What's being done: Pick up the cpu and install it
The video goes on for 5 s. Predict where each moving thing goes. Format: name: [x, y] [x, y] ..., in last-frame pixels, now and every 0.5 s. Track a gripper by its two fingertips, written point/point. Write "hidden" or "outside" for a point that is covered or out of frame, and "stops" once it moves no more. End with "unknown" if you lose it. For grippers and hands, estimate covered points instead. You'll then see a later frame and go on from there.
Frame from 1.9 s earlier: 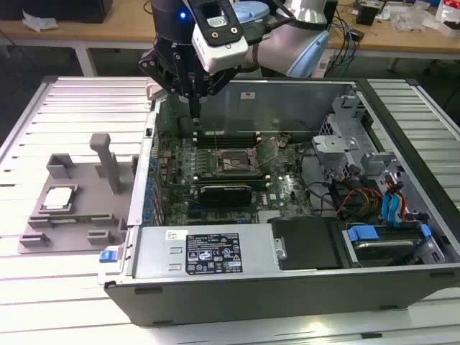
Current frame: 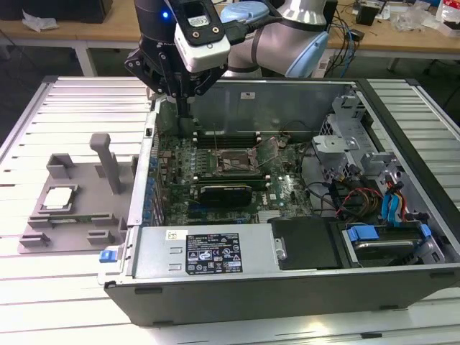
gripper: [186, 118]/[185, 118] [183, 118]/[182, 118] [180, 118]/[180, 118] [176, 118]/[176, 118] [170, 118]/[170, 118] [166, 118]/[165, 118] [160, 118]/[159, 118] [154, 119]/[154, 119] [148, 119]/[147, 119] [141, 119]/[140, 119] [131, 119]/[131, 119]

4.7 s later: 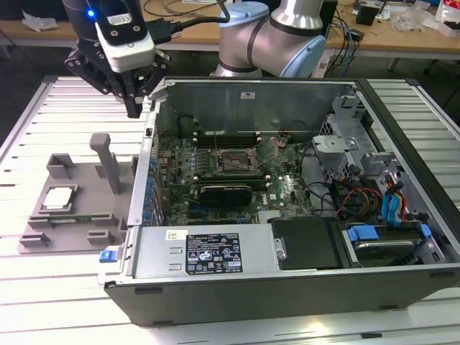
gripper: [137, 119]/[137, 119] [128, 119]/[128, 119] [116, 119]/[115, 119] [109, 119]/[109, 119] [103, 119]/[102, 119] [95, 119]/[95, 119] [83, 120]/[83, 120] [74, 122]/[74, 122] [67, 126]/[66, 126] [59, 134]/[59, 134] [59, 140]/[59, 140]

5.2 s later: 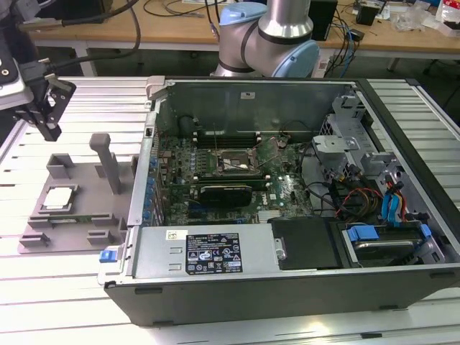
gripper: [60, 143]/[60, 143] [60, 145]/[60, 145] [60, 145]/[60, 145] [60, 145]/[60, 145] [57, 146]/[57, 146] [52, 149]/[52, 149] [47, 155]/[47, 155] [48, 160]/[48, 160] [49, 163]/[49, 163] [50, 165]/[49, 165] [51, 168]/[50, 168]

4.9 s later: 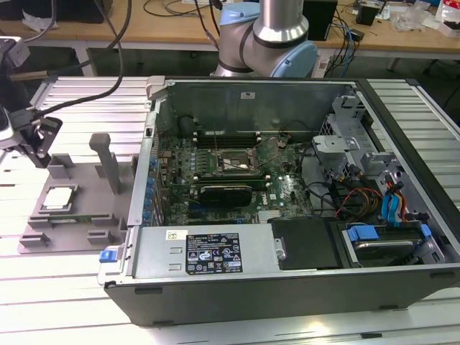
gripper: [50, 167]/[50, 167] [52, 173]/[52, 173] [53, 179]/[52, 179] [54, 184]/[54, 184] [56, 188]/[55, 188] [57, 191]/[56, 191] [58, 194]/[58, 194] [59, 195]/[59, 195] [59, 195]/[58, 195] [66, 195]/[52, 195] [72, 194]/[44, 195]

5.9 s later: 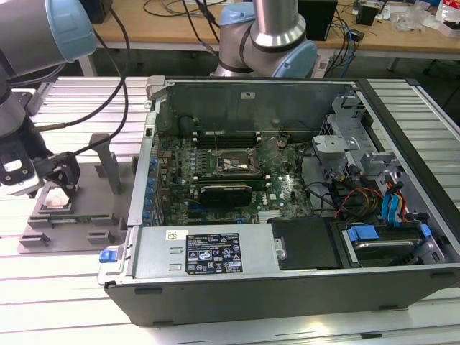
gripper: [75, 195]/[42, 196] [77, 197]/[44, 198] [78, 197]/[45, 198] [79, 198]/[47, 199] [80, 199]/[48, 200] stops

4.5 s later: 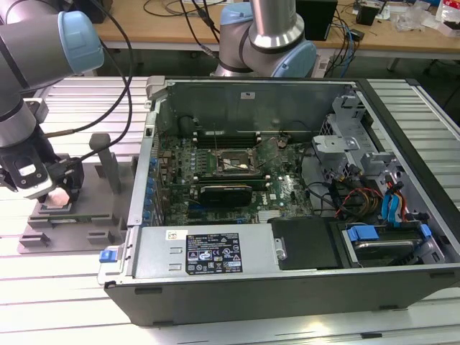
silver square CPU: [57, 197] [57, 197] [57, 197] [57, 197] [57, 197] [57, 196] [55, 193] [53, 190] [51, 188] [50, 185] [48, 183]
gripper: [79, 199]/[51, 200] [79, 198]/[51, 200] [79, 198]/[51, 200] [79, 198]/[51, 200] [79, 199]/[51, 200] [77, 199]/[53, 200] [75, 197]/[51, 198] [73, 193]/[48, 194] [72, 192]/[48, 193] [72, 191]/[47, 193] [70, 188]/[45, 189]

